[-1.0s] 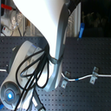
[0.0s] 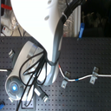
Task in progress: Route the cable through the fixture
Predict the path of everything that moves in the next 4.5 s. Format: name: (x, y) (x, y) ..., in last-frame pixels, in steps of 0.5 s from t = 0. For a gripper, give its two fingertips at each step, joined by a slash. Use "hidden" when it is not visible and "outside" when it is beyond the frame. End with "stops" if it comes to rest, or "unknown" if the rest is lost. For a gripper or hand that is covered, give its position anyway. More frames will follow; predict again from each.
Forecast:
white cable with colored marks: (59, 66) (58, 66) (58, 66) (57, 66) (57, 68) (55, 70) (55, 70) stops
robot gripper: (33, 69)/(35, 66) (32, 70)/(33, 67) (31, 70)/(33, 67) (29, 69)/(31, 66) (27, 68)/(29, 65) (25, 67)/(27, 65) (26, 68)/(28, 65) (26, 68)/(28, 65) (25, 67)/(28, 64) (25, 66)/(27, 64)

